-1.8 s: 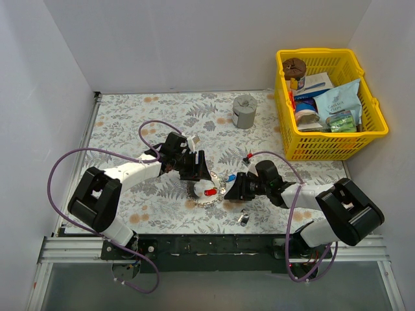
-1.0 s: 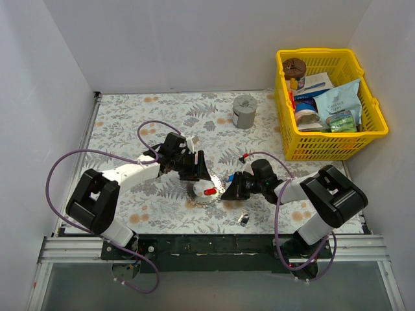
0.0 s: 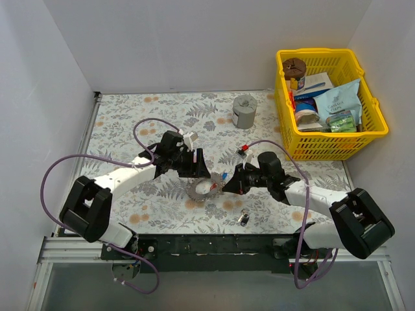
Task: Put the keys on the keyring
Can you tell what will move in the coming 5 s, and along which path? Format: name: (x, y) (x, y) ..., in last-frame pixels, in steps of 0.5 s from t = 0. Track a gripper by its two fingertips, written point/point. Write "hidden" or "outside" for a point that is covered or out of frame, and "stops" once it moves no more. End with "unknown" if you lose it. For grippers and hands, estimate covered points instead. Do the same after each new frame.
large metal keyring: (205, 187) (210, 193) (212, 196) (213, 194) (212, 190) (210, 189) (212, 189) (213, 189) (215, 190) (218, 186) (221, 192)
key with red tag: (215, 186) (218, 187) (214, 187) (214, 184) (217, 180) (223, 181) (221, 179) (220, 178) (215, 177) (205, 176) (207, 182)
key with blue tag: (224, 176) (215, 185) (208, 188) (211, 194) (215, 190) (217, 188) (218, 190) (218, 189) (213, 192) (205, 187) (213, 196)
robot's left gripper: (199, 176)/(210, 176) (207, 163)/(216, 166) (213, 170)/(214, 177) (214, 177)/(214, 181) (214, 174)/(215, 178) (214, 171)/(216, 174) (215, 167)/(217, 171) (217, 170)/(218, 174) (217, 171)/(217, 172) (214, 169)/(214, 170) (215, 174)/(215, 175)
robot's right gripper: (222, 188)/(222, 188) (219, 182)/(219, 182) (218, 182)/(218, 182) (219, 179)/(219, 179) (220, 173)/(220, 173) (220, 172)/(220, 172) (220, 171)/(220, 171) (220, 170)/(220, 170) (220, 171)/(220, 171) (219, 168)/(222, 155) (218, 172)/(218, 166)

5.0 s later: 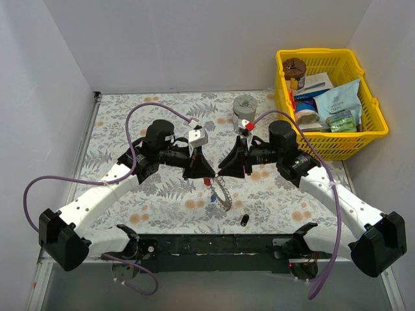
large metal keyring: (221, 192) (212, 190) (214, 190) (211, 185) (216, 182) (216, 186) (213, 192) (211, 193) (211, 191) (210, 187) (214, 183)
key with red tag: (207, 182) (215, 176) (210, 177) (209, 170) (205, 173) (205, 176) (208, 179) (211, 179) (204, 179) (207, 174) (217, 168)
key with blue tag: (213, 197) (213, 194) (213, 194) (213, 189) (212, 190) (208, 194) (210, 198) (219, 199) (202, 190) (204, 188) (217, 189)
robot's left gripper: (215, 174)/(215, 175) (213, 174)/(213, 175) (213, 170)/(213, 171) (211, 166)/(211, 167) (209, 164)/(209, 166) (210, 168)/(210, 170) (211, 171)/(211, 173) (211, 172)/(211, 173) (211, 172)/(211, 173) (209, 155)/(213, 166) (208, 152)/(211, 163)
robot's right gripper: (218, 172)/(218, 166) (218, 165)/(218, 163) (210, 174)/(210, 173) (213, 176)/(213, 175) (213, 180)/(214, 180) (217, 170)/(219, 164) (211, 172)/(212, 164) (212, 176)/(212, 171) (211, 173)/(211, 173) (213, 172)/(213, 172) (222, 167)/(222, 167)

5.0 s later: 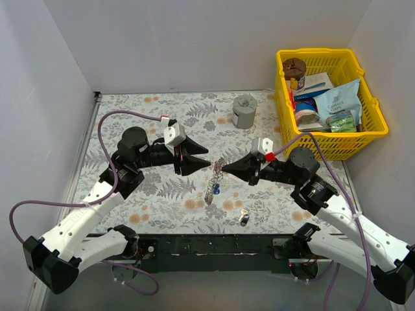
large metal keyring: (214, 183) (215, 186) (215, 189) (216, 192) (217, 192) (218, 190) (217, 189) (218, 191) (218, 185) (213, 184) (212, 186)
key with red tag: (217, 168) (216, 171) (215, 174) (214, 177) (215, 176) (218, 174) (218, 174) (214, 177) (216, 172) (221, 173) (216, 175)
robot's left gripper: (208, 151)/(211, 162) (214, 158)/(213, 168) (218, 162)/(217, 168) (221, 166)/(220, 171) (219, 159)/(219, 172) (218, 164)/(218, 175) (219, 166)/(218, 174) (221, 166)/(221, 172) (221, 166)/(221, 168) (215, 166)/(216, 168) (212, 169)/(213, 171)
robot's right gripper: (222, 167)/(222, 167) (223, 170)/(223, 170) (223, 171)/(223, 171) (223, 172)/(223, 172) (223, 172)/(223, 172) (223, 172)/(223, 172) (223, 171)/(223, 171) (223, 170)/(223, 170) (223, 168)/(223, 168) (227, 171)/(238, 153) (237, 174)/(253, 161)

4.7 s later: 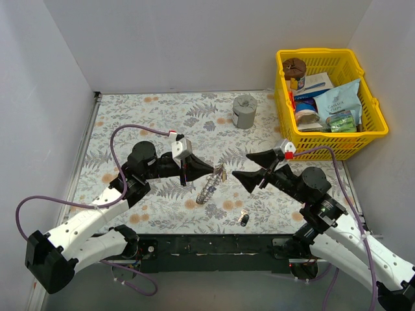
large metal keyring: (210, 185) (213, 187) (217, 189) (211, 189) (210, 188) (212, 188) (211, 189) (210, 190) (208, 190) (209, 192) (210, 194)
key with red tag: (222, 174) (213, 176) (204, 178) (205, 177) (208, 176) (207, 177) (203, 179) (202, 179) (204, 179) (206, 181) (206, 183)
key with blue tag: (212, 189) (211, 190) (210, 190) (205, 191) (208, 193) (208, 193) (205, 193) (205, 193) (205, 194) stops
key with black tag: (244, 218) (244, 218) (244, 218) (244, 218) (244, 218) (246, 220) (243, 210) (243, 201) (232, 191) (231, 191) (224, 189)
robot's left gripper: (214, 169)/(214, 170) (212, 169)/(212, 171) (210, 169)/(210, 171) (209, 170)/(210, 171) (209, 170)/(209, 172) (209, 170)/(209, 172) (209, 171)/(209, 173) (207, 172)/(207, 173) (206, 173)/(207, 174) (208, 175)/(208, 177) (208, 177)/(209, 178)
robot's right gripper: (233, 171)/(246, 155) (236, 176)/(252, 164) (235, 182)/(253, 174) (238, 201)/(248, 196) (239, 210)/(246, 207) (243, 216)/(247, 214) (246, 212)/(246, 212) (242, 197)/(242, 197) (232, 185)/(232, 185) (232, 184)/(232, 184) (224, 182)/(224, 182)

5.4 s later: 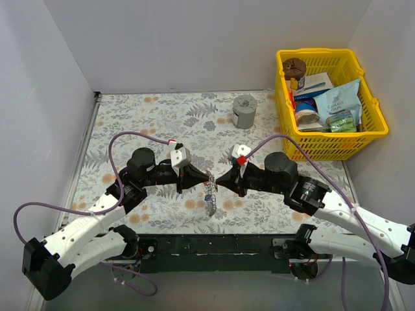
robot's right gripper: (215, 181)/(215, 181) (211, 179)/(211, 179) (215, 173)/(215, 173) (216, 175)/(216, 175) (215, 181)/(226, 161) (217, 181)/(223, 162) (214, 183)/(216, 168) (215, 181)/(216, 170) (214, 179)/(215, 172) (213, 178)/(213, 176) (213, 177)/(213, 177)

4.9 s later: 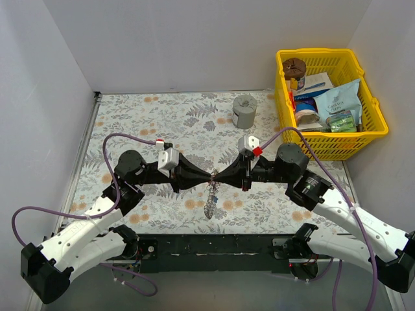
large metal keyring: (211, 196) (218, 191) (221, 194) (222, 196) (221, 195) (220, 195) (217, 192) (217, 187) (215, 189) (211, 190) (211, 190)
key with red tag: (211, 183) (215, 181) (214, 183) (213, 183) (216, 182) (217, 183) (216, 180) (216, 175) (208, 176) stops
key with blue tag: (215, 199) (217, 194) (219, 194) (216, 199) (220, 194) (220, 197) (217, 193) (216, 190) (213, 192) (209, 193) (210, 194)
key with black tag: (215, 183) (220, 183) (222, 184) (222, 185) (222, 185) (224, 186) (222, 183) (220, 178) (217, 178) stops
robot's left gripper: (211, 175)/(211, 179) (214, 164)/(215, 177) (217, 171)/(217, 180) (219, 173)/(219, 179) (220, 176)/(220, 178) (220, 177)/(220, 178) (218, 174)/(218, 175) (214, 168)/(214, 170) stops
robot's right gripper: (214, 177)/(214, 177) (218, 176)/(218, 176) (220, 178)/(220, 178) (220, 178)/(220, 178) (220, 178)/(220, 178) (221, 178)/(221, 177) (220, 179)/(224, 163) (225, 176)/(232, 155) (223, 176)/(226, 160) (219, 174)/(219, 163) (216, 173)/(216, 165)

